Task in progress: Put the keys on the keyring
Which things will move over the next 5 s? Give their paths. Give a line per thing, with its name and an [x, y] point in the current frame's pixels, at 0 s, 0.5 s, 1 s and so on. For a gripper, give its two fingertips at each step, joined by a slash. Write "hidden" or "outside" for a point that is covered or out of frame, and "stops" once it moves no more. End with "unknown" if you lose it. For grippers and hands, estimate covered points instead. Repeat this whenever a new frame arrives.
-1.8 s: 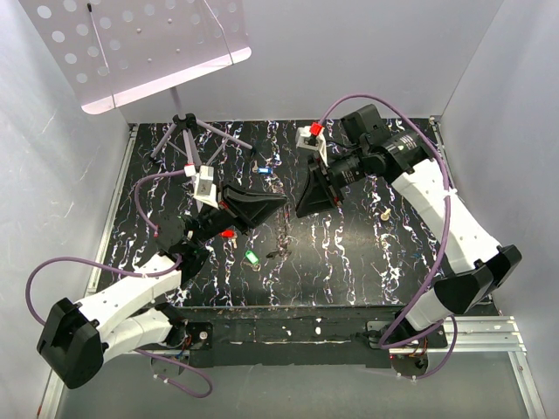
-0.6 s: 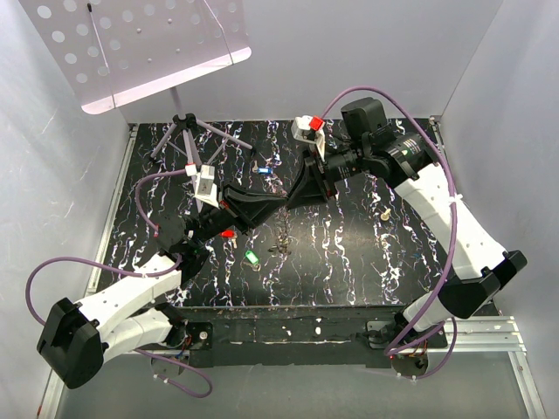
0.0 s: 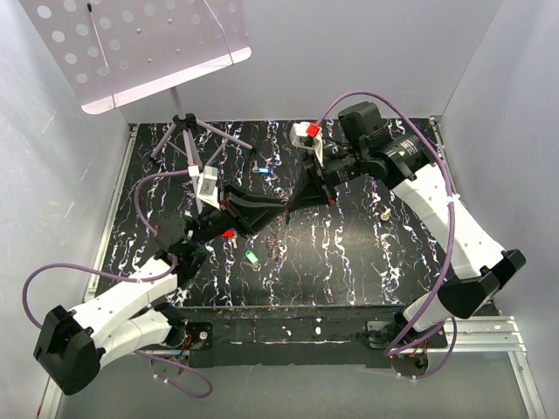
large metal keyring disc: [278, 229] [292, 245] [285, 250] [286, 251] [285, 251] [284, 253] [284, 252] [284, 251] [285, 255] [291, 260] [288, 248]
robot's left gripper: [284, 200]/[286, 205] [277, 205]/[281, 220] [287, 217]/[290, 228] [287, 225]/[290, 231] [288, 225]/[291, 230] [290, 222]/[292, 227] [290, 222]/[292, 226] [292, 226]/[292, 226] [288, 229]/[288, 230] [288, 233]/[288, 234] [285, 227]/[285, 227]
robot's right gripper: [287, 207]/[287, 207] [300, 227]/[300, 227] [295, 233]/[295, 233] [293, 231]/[293, 231] [295, 231]/[295, 231] [294, 232]/[294, 232] [293, 232]/[293, 232] [293, 232]/[293, 232] [292, 234]/[292, 233] [293, 237]/[290, 231] [298, 232]/[295, 225]

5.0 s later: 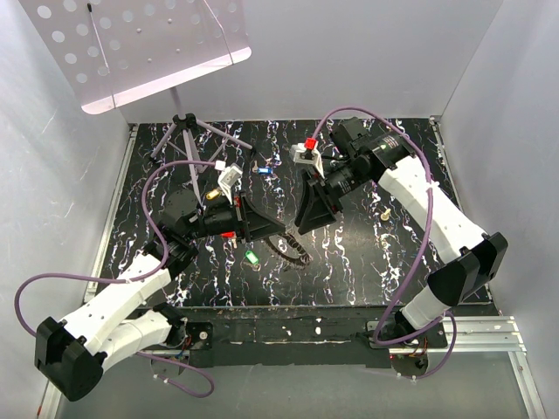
large metal keyring disc: [287, 247] [289, 248] [286, 250] [284, 252] [287, 257] [289, 259] [286, 261] [286, 257] [277, 234] stops
robot's left gripper: [285, 226]/[285, 227] [285, 224]/[285, 224] [285, 223]/[285, 224] [281, 224]/[284, 228] [284, 232]/[286, 234] [286, 234]/[287, 235] [287, 236]/[288, 236] [280, 236]/[280, 236] [271, 214]/[271, 214] [274, 216]/[274, 216] [275, 217]/[275, 217]
robot's right gripper: [298, 232]/[294, 225] [290, 230]/[287, 225] [286, 231]/[286, 231] [290, 235]/[290, 235] [290, 238]/[290, 238] [288, 239]/[288, 239] [288, 239]/[288, 239] [301, 225]/[298, 218] [295, 221]/[293, 215] [291, 217]/[289, 211] [284, 216]/[284, 216]

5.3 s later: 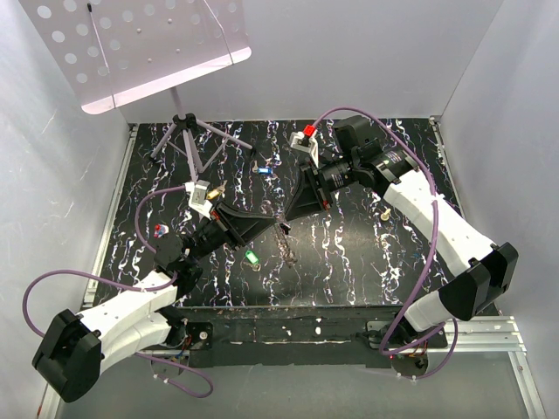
large metal keyring disc: [280, 235] [279, 233] [277, 238] [273, 241] [280, 242] [299, 222] [318, 195] [341, 192] [365, 188] [374, 196] [378, 205]
robot's left gripper: [275, 217]/[275, 217] [275, 217]/[275, 217] [275, 217]/[274, 217] [274, 216]/[274, 217] [271, 217]/[271, 217] [291, 199]/[291, 200] [311, 160]/[312, 160] [363, 162]/[364, 162] [371, 163]/[372, 163] [387, 178]/[391, 176] [336, 162]/[356, 161]
robot's right gripper: [284, 217]/[284, 216] [284, 219]/[283, 218] [282, 221]/[282, 221] [280, 224]/[280, 224] [294, 220]/[293, 213] [338, 219]/[342, 204] [361, 218]/[369, 206] [376, 211]/[387, 200] [378, 210]/[388, 200] [379, 209]/[389, 199] [382, 211]/[394, 200]

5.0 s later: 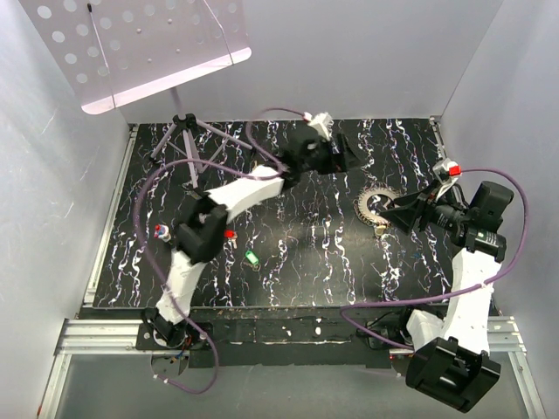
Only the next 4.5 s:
robot's left gripper: [345, 166]/[363, 164] [234, 188]/[262, 203] [202, 225]/[232, 236] [197, 227]/[227, 232] [189, 220]/[219, 218] [183, 219]/[214, 218] [181, 221]/[212, 221] [178, 223]/[210, 222] stops
robot's right gripper: [382, 211]/[394, 199] [385, 216]/[401, 206] stops

